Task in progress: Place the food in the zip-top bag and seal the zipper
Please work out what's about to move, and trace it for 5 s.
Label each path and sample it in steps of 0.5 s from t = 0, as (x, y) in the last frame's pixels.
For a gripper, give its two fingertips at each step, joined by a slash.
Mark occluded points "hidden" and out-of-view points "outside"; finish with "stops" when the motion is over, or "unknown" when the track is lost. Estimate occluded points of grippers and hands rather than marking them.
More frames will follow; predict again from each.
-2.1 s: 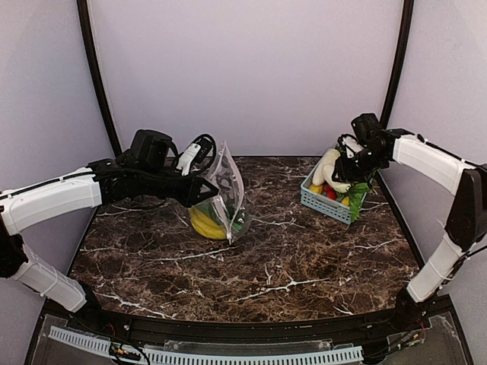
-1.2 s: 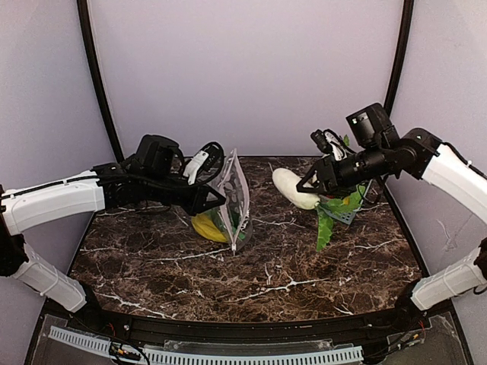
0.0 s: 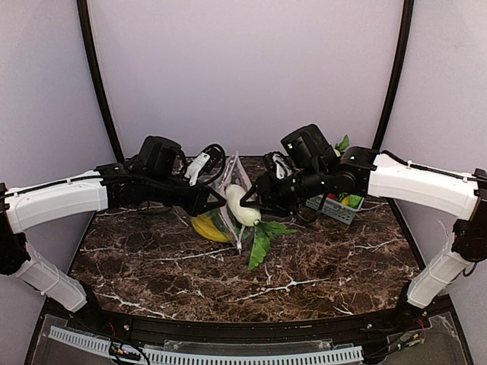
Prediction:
white radish with long leaves: (250, 215) (244, 205) (241, 205) (234, 210) (228, 213) (225, 213) (225, 211) (224, 210) stops
right gripper: (240, 204)/(248, 198) (236, 189)/(244, 187) (231, 188)/(238, 190) (227, 193)/(231, 198) (225, 199)/(228, 205) (234, 195)/(240, 202) (274, 183)/(281, 192) (309, 182)/(314, 189) (329, 178)/(339, 182) (320, 175)/(335, 176) (316, 176)/(333, 176)

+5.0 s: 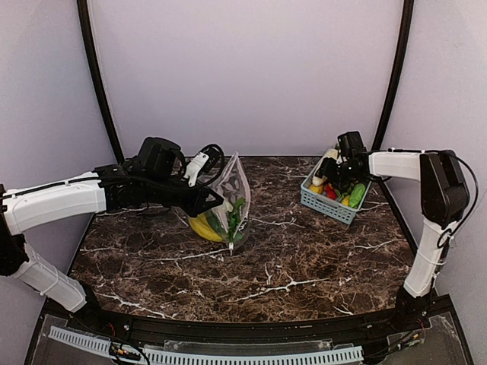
clear zip-top bag: (221, 205) (221, 205) (221, 205) (221, 205) (220, 203) (217, 200) (215, 197) (214, 197) (214, 197) (216, 199) (219, 202)
white radish with long leaves: (223, 208) (223, 208) (223, 208) (223, 208) (221, 206) (216, 203) (214, 200) (214, 200) (213, 202) (215, 205) (218, 210)
large white radish with leafy top: (328, 163) (328, 163) (329, 160) (336, 139) (329, 133) (297, 160) (259, 189) (248, 200) (243, 208) (241, 199) (234, 190)
left gripper: (224, 199)/(223, 202) (224, 199)/(223, 202) (224, 199)/(223, 202) (224, 199)/(223, 202) (221, 196)/(220, 199) (215, 190)/(214, 193) (211, 185)/(210, 188) (211, 185)/(210, 188) (211, 186)/(211, 189) (215, 188)/(215, 191) (220, 193)/(220, 196)
right gripper: (316, 176)/(333, 176) (315, 175)/(330, 176) (316, 172)/(329, 173) (322, 154)/(333, 155) (320, 153)/(330, 151) (302, 185)/(312, 178) (275, 218)/(288, 209) (266, 229)/(278, 218) (256, 231)/(267, 221) (248, 217)/(259, 207) (238, 204)/(248, 195)

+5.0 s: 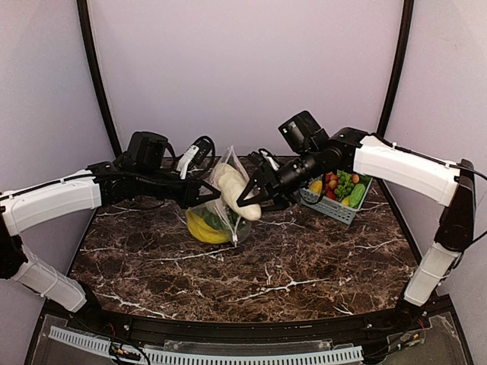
large white radish with leafy top: (234, 190) (229, 192) (224, 194) (221, 196) (219, 196) (214, 204) (209, 210) (205, 210) stops
dark green cucumber: (213, 221) (212, 221) (211, 221) (210, 221) (210, 221) (209, 222) (208, 227) stops
left gripper: (221, 193)/(220, 196) (218, 191)/(217, 194) (215, 189)/(214, 192) (215, 189)/(214, 192) (215, 189)/(214, 192) (217, 190)/(216, 193) (220, 190)/(219, 193) (215, 186)/(214, 189) stops
right gripper: (238, 204)/(248, 195) (240, 203)/(248, 196) (242, 202)/(248, 198) (238, 219)/(244, 214) (222, 206)/(227, 209) (219, 202)/(223, 207) (220, 198)/(223, 204) (232, 188)/(237, 195) (271, 183)/(277, 189) (323, 183)/(330, 186) (341, 181)/(350, 184)

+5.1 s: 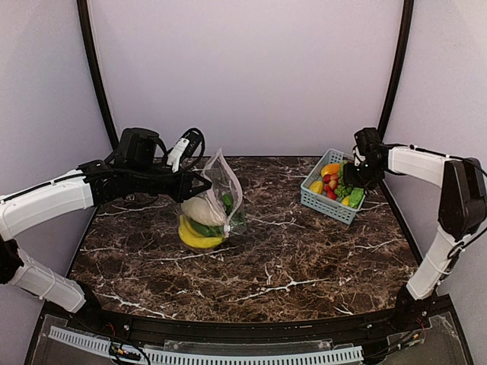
clear zip-top bag: (213, 205) (213, 205) (213, 205) (213, 205) (215, 206) (220, 210) (222, 212) (222, 213) stops
white radish with long leaves: (214, 213) (214, 213) (214, 213) (214, 213) (216, 215) (221, 219) (223, 222) (223, 223) (224, 226) hidden hidden
large white radish with leafy top: (203, 210) (203, 210) (203, 210) (203, 210) (205, 211) (210, 216) (213, 218) (214, 220) (215, 223) stops
green grape bunch: (345, 179) (344, 181) (343, 181) (346, 175) (341, 160) (310, 173) (279, 195) (260, 200) (247, 203) (240, 209) (239, 211)
yellow bananas: (198, 236) (198, 236) (198, 236) (198, 236) (199, 237) (203, 241) (204, 243) stops
dark green cucumber: (205, 227) (205, 227) (205, 227) (205, 227) (206, 229) (210, 234) (212, 236) stops
left gripper: (212, 184)/(211, 187) (212, 184)/(211, 187) (212, 184)/(211, 187) (212, 184)/(211, 187) (213, 185)/(212, 188) (219, 190)/(218, 193) (223, 194)/(223, 197) (226, 196)/(226, 199) (230, 201)/(229, 204) stops
right gripper: (342, 180)/(352, 183) (340, 179)/(351, 182) (340, 178)/(347, 180) (345, 170)/(350, 172) (346, 158)/(350, 160) (319, 167)/(323, 169) (288, 186)/(291, 189) (264, 190)/(267, 192) (240, 192)/(244, 195) (229, 196)/(232, 200) (230, 195)/(237, 202)

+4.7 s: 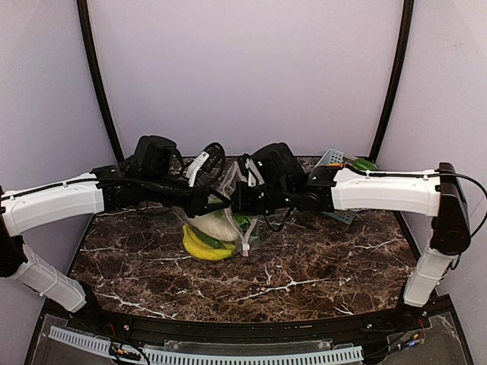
clear zip-top bag: (221, 217) (222, 216) (222, 216) (222, 216) (226, 213) (242, 208) (251, 205) (222, 196) (216, 201) stops
large white radish with leafy top: (212, 224) (211, 222) (210, 221) (210, 221) (216, 220) (233, 219) (240, 216) (205, 207) (199, 214) (201, 218) (202, 218)
green grape bunch: (239, 211) (240, 211) (238, 215) (238, 215) (242, 214) (256, 214) (263, 213) (234, 202) (222, 209) (221, 213) (221, 213)
yellow bananas: (205, 246) (204, 246) (202, 246) (202, 246) (210, 246) (233, 247) (242, 246) (206, 233) (203, 241) (206, 246) (206, 246)
dark green cucumber: (210, 239) (209, 238) (208, 237) (208, 237) (216, 237) (241, 238) (251, 236) (214, 224) (207, 230) (208, 233) (208, 233)
left gripper: (231, 202)/(230, 205) (227, 198)/(226, 201) (225, 196)/(224, 199) (225, 196)/(224, 199) (226, 193)/(225, 196) (231, 185)/(231, 188) (235, 179)/(234, 182) (219, 171)/(218, 174) (214, 172)/(213, 175) stops
right gripper: (230, 200)/(233, 205) (230, 191)/(241, 199) (245, 203)/(252, 208) (252, 216)/(256, 220) (252, 211)/(254, 214) (254, 196)/(255, 199) (259, 191)/(262, 195) (298, 170)/(305, 177) (329, 169)/(337, 173) (334, 168)/(344, 171) (331, 166)/(343, 169)

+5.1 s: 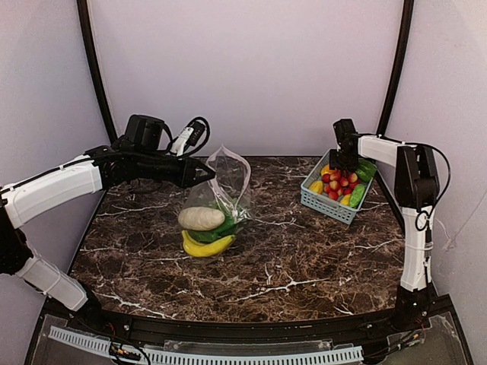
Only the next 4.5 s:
red lychee bunch: (339, 183) (338, 185) (338, 184) (338, 167) (337, 154) (308, 155) (267, 162) (237, 169) (235, 178) (226, 193)
green bell pepper: (364, 170) (363, 172) (362, 173) (361, 173) (341, 181) (336, 184) (336, 185) (336, 186) hidden hidden
right gripper: (330, 167)/(343, 170) (333, 170)/(340, 172) (334, 169)/(339, 170) (338, 148)/(342, 150) (337, 128)/(340, 131) (307, 125)/(310, 128) (264, 129)/(268, 132) (232, 134)/(236, 138) (221, 145)/(225, 149) (217, 163)/(221, 166)

